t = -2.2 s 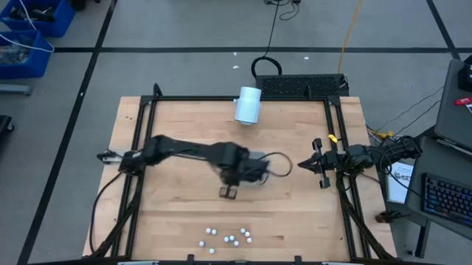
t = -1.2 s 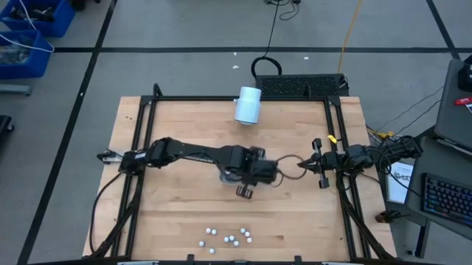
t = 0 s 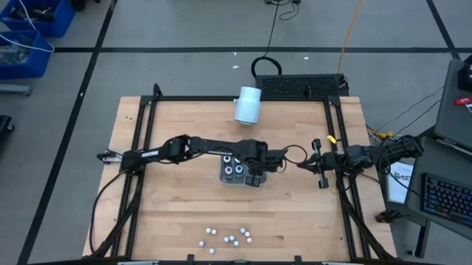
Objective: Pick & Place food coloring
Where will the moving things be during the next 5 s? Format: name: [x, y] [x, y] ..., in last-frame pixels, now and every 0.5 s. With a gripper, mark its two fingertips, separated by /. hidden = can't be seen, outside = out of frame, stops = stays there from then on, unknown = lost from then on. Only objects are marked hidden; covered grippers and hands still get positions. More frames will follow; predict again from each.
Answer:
robot's left gripper: [259, 165]/[258, 168] [262, 159]/[260, 169] [231, 156]/[230, 172] [197, 167]/[197, 168] [206, 182]/[206, 182] [201, 171]/[201, 172] [196, 163]/[196, 163] [193, 155]/[193, 156] stops
robot's right gripper: [298, 164]/[298, 164] [298, 164]/[298, 164] [298, 164]/[298, 164] [298, 165]/[298, 165] [298, 164]/[298, 164] [298, 164]/[298, 164] [298, 165]/[298, 165] [297, 165]/[297, 165] [289, 172]/[289, 172] [258, 201]/[258, 201] [242, 220]/[242, 218]

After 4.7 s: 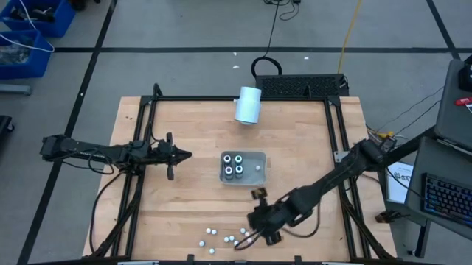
robot's right gripper: [252, 218]/[252, 218] [242, 225]/[241, 218] [241, 233]/[239, 222] [241, 236]/[238, 226] [241, 235]/[239, 225] [250, 242]/[246, 232] [252, 245]/[248, 235] [250, 242]/[245, 233] [243, 238]/[240, 228] [241, 235]/[238, 226] [240, 233]/[238, 225]

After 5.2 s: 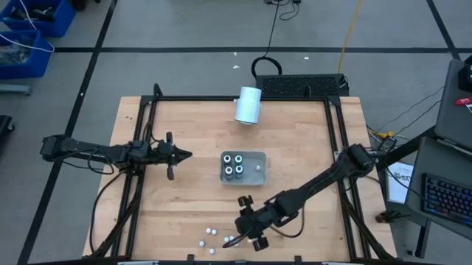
robot's left gripper: [193, 154]/[193, 154] [193, 154]/[193, 155] [193, 153]/[193, 154] [195, 163]/[195, 164] [207, 202]/[206, 204] [220, 228]/[218, 237] [217, 230]/[214, 241] [217, 226]/[215, 236] [218, 230]/[215, 239] [217, 231]/[216, 236] [225, 229]/[224, 233]
robot's right gripper: [240, 232]/[238, 224] [268, 203]/[268, 202] [296, 180]/[296, 180] [299, 178]/[299, 178] stops

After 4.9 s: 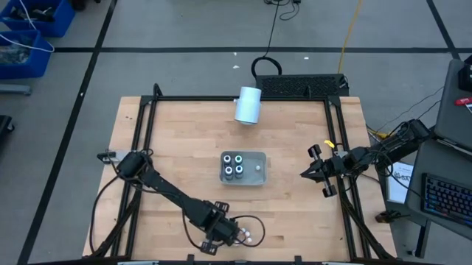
robot's left gripper: [223, 230]/[221, 235] [259, 201]/[258, 206] [263, 164]/[263, 168] [258, 169]/[258, 173] [256, 170]/[256, 174] [258, 171]/[257, 175] [258, 171]/[257, 175] [258, 172]/[258, 176] [258, 170]/[257, 178] [252, 164]/[251, 175] [208, 194]/[208, 194]

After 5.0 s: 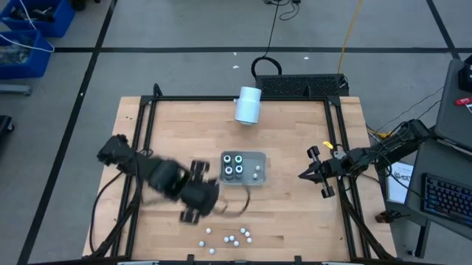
robot's left gripper: [208, 194]/[208, 194] [204, 222]/[203, 224] [209, 222]/[207, 233] [212, 223]/[210, 236] [211, 225]/[209, 235] [210, 228]/[209, 234] [210, 227]/[209, 230] [250, 188]/[249, 193] [257, 160]/[256, 164] [252, 163]/[252, 167] [248, 165]/[248, 168]

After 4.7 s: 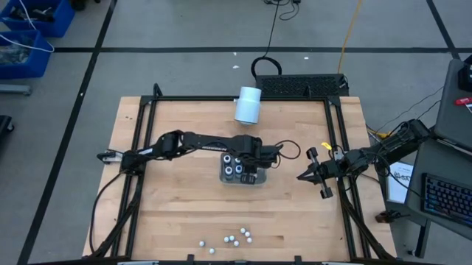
robot's left gripper: [251, 164]/[251, 167] [248, 165]/[247, 168] [252, 167]/[251, 174] [252, 158]/[249, 170] [225, 162]/[225, 168] [207, 197]/[207, 197] [208, 191]/[208, 191] [202, 175]/[202, 176] stops
robot's right gripper: [296, 179]/[296, 179] [296, 179]/[296, 179] [296, 179]/[296, 179] [296, 179]/[296, 179] [296, 179]/[296, 179] [296, 179]/[296, 179] [296, 179]/[296, 179] [295, 177]/[295, 177] [275, 186]/[275, 186] [243, 214]/[243, 214] [238, 235]/[236, 229]

